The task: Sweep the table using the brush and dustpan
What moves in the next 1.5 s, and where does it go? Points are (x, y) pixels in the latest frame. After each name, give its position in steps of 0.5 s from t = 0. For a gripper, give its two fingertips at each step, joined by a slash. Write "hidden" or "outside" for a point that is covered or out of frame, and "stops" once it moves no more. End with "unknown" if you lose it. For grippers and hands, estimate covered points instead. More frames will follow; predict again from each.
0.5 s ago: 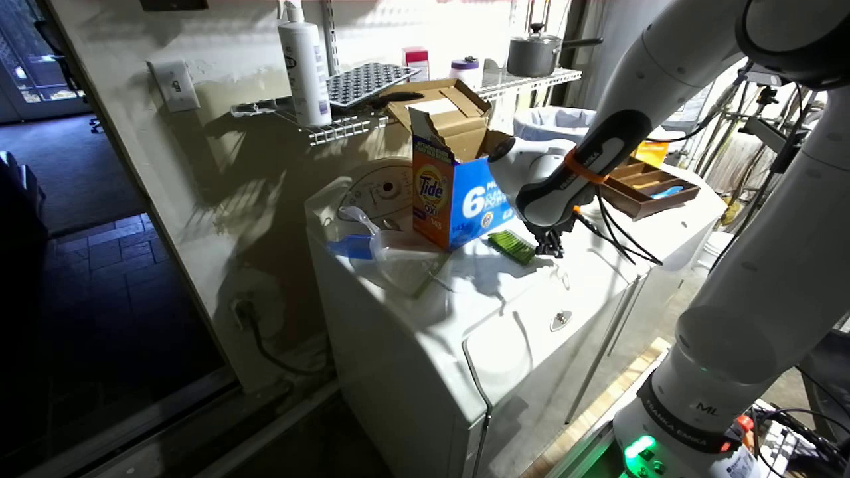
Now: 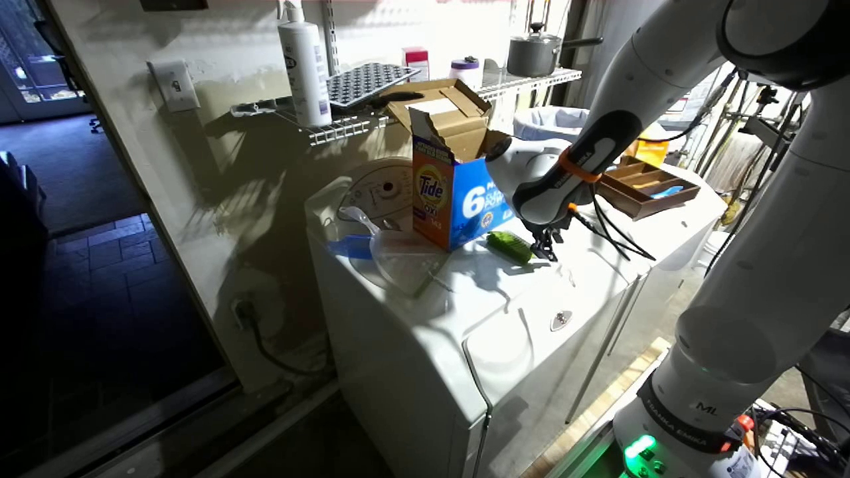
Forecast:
gripper: (559, 242)/(553, 259) (561, 228)/(547, 254) (555, 221)/(529, 242) (534, 220)/(503, 237)

